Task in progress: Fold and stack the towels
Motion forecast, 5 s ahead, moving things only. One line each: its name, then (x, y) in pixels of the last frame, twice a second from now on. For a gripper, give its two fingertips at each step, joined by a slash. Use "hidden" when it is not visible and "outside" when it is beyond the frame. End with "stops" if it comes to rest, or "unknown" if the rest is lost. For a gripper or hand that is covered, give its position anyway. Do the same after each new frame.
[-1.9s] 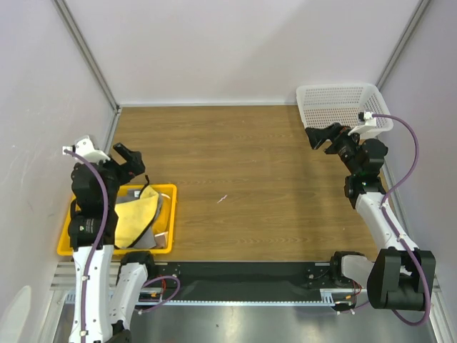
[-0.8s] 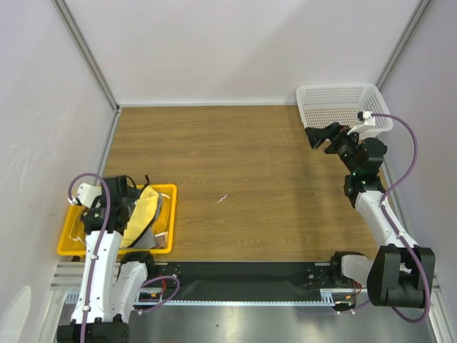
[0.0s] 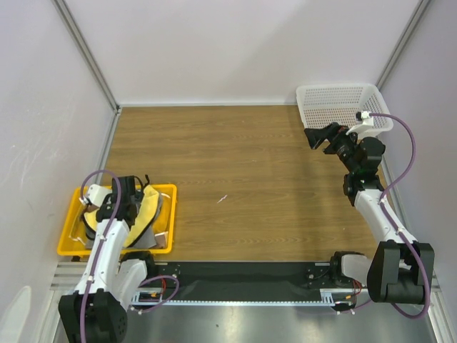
yellow towel with black trim: (129, 218) (127, 216) (137, 192) (182, 164) (217, 147) (224, 160) (222, 164) (221, 166) (217, 161) (224, 147) (254, 151)
robot's left gripper: (126, 218)/(134, 199) (126, 203)/(126, 203) (125, 161)/(125, 161) (173, 122)/(173, 122) (215, 128)/(215, 128) (222, 142)/(222, 142) (222, 147)/(222, 147) (220, 147)/(220, 147) (217, 148)/(217, 148) (176, 125)/(202, 117) (190, 145)/(216, 141)
robot's right gripper: (306, 129)/(324, 131) (306, 129)/(324, 131) (306, 128)/(323, 131) (305, 124)/(322, 128) (267, 138)/(281, 142) (252, 146)/(261, 154) (241, 147)/(247, 156) (235, 153)/(241, 162) (235, 152)/(235, 152) (226, 105)/(226, 105) (258, 131)/(258, 131)

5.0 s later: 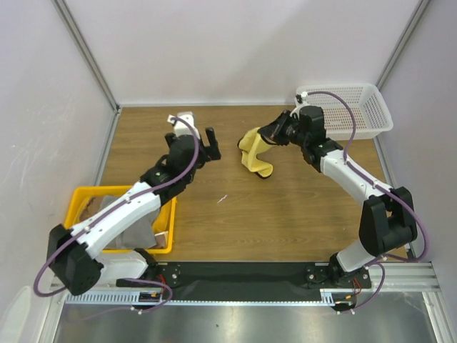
yellow towel with black trim: (254, 152) (257, 147) (218, 170) (230, 190) (233, 188) (240, 185) (239, 182) (235, 166) (234, 156) (230, 165) (241, 191)
robot's left gripper: (190, 145)/(216, 142) (190, 158)/(213, 153) (175, 154)/(198, 147) (190, 179)/(212, 174) (201, 166)/(218, 162) (203, 167)/(215, 165) (210, 162)/(210, 162) (200, 145)/(200, 145) (191, 133)/(191, 133) (179, 141)/(179, 141) (202, 160)/(202, 160)
robot's right gripper: (258, 131)/(258, 131) (240, 114)/(240, 114) (236, 134)/(236, 134) (265, 166)/(265, 166) (270, 164)/(270, 164) (276, 165)/(276, 165) (275, 159)/(275, 159) (263, 140)/(263, 140) (262, 139)/(262, 139) (280, 151)/(280, 151) (277, 173)/(277, 173)

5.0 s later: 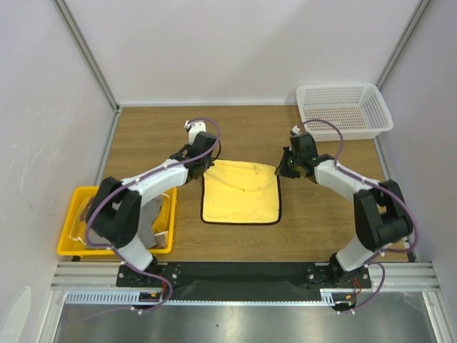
yellow towel with black trim: (241, 193) (238, 177) (238, 175) (238, 175) (238, 175) (238, 175) (238, 175) (238, 175) (236, 171) (235, 165) (233, 144)
robot's left gripper: (202, 159)/(202, 159) (206, 145)/(206, 145) (206, 143)/(206, 143) (196, 138)/(217, 134) (199, 173)/(222, 170) (196, 200)/(211, 194) (199, 202)/(210, 197) (202, 202)/(209, 198) (206, 200)/(206, 200) (201, 187)/(201, 187) (196, 128)/(196, 128)
robot's right gripper: (276, 173)/(276, 173) (271, 156)/(271, 156) (271, 154)/(271, 154) (263, 149)/(280, 153) (264, 159)/(283, 163) (270, 187)/(286, 193) (271, 189)/(282, 193) (266, 194)/(276, 199) (271, 198)/(271, 198) (273, 193)/(273, 193) (274, 130)/(274, 130)

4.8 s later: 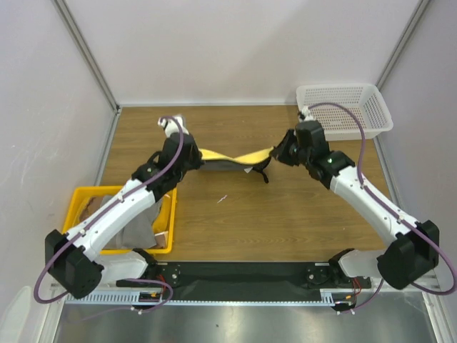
yellow towel with black trim: (233, 161) (233, 109) (236, 127) (240, 167) (242, 183) (244, 193) stops
robot's left gripper: (200, 153)/(200, 153) (193, 90)/(193, 90) (200, 120)/(200, 120) (205, 187)/(205, 187) (201, 217)/(205, 217) (191, 189)/(215, 187) (195, 158)/(215, 155) (198, 155)/(216, 152) (201, 157)/(217, 153) (204, 161)/(217, 157) (205, 164)/(216, 160)
robot's right gripper: (272, 153)/(272, 153) (273, 89)/(273, 89) (273, 123)/(273, 123) (276, 188)/(276, 188) (280, 219)/(281, 219) (271, 195)/(290, 202) (275, 155)/(288, 160) (274, 150)/(284, 154) (275, 155)/(283, 158) (276, 155)/(281, 157) (278, 156)/(280, 156)

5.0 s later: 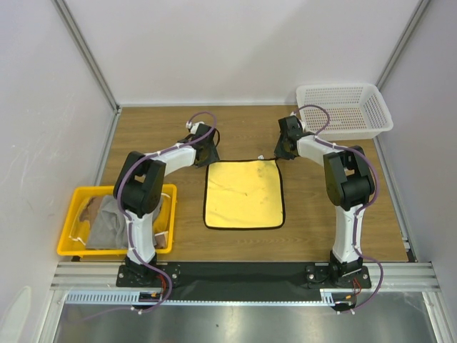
yellow towel with black trim: (244, 195) (244, 195) (244, 193) (239, 151) (243, 166) (247, 181) (251, 196) (250, 194) (248, 191) stops
robot's left gripper: (206, 164)/(215, 161) (208, 163)/(211, 162) (210, 161)/(210, 161) (209, 115)/(209, 115) (199, 105)/(199, 105) (213, 177)/(213, 177) (212, 198)/(212, 198) (212, 190)/(212, 190) (209, 173)/(209, 173) (212, 168)/(212, 168) (213, 170)/(213, 170)
robot's right gripper: (278, 156)/(279, 156) (279, 156)/(279, 156) (278, 153)/(279, 153) (282, 115)/(282, 115) (296, 97)/(296, 97) (302, 171)/(302, 171) (297, 189)/(297, 189) (292, 184)/(292, 184) (291, 170)/(291, 170) stops

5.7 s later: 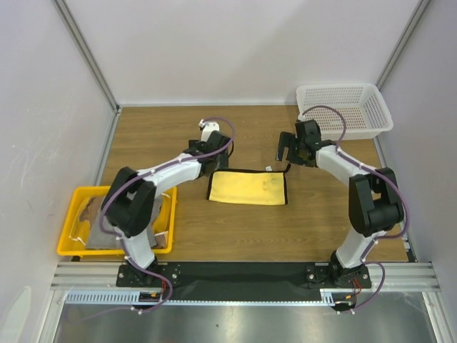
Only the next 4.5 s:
yellow towel with black trim: (248, 187) (248, 187) (248, 187) (249, 187) (247, 187) (242, 188) (237, 189) (235, 191) stops
robot's left gripper: (198, 161)/(219, 160) (204, 182)/(222, 180) (202, 195)/(219, 191) (206, 194)/(218, 188) (209, 193)/(209, 193) (204, 193)/(204, 193) (202, 185)/(202, 185) (203, 186)/(203, 186) (204, 185)/(204, 185) (212, 186)/(212, 186)
robot's right gripper: (277, 158)/(298, 162) (280, 183)/(294, 188) (274, 173)/(274, 173) (259, 174)/(259, 174) (258, 178)/(258, 178) (242, 191)/(242, 191) (233, 194)/(233, 194) (227, 195)/(227, 195) (223, 199)/(223, 199) (220, 196)/(220, 196)

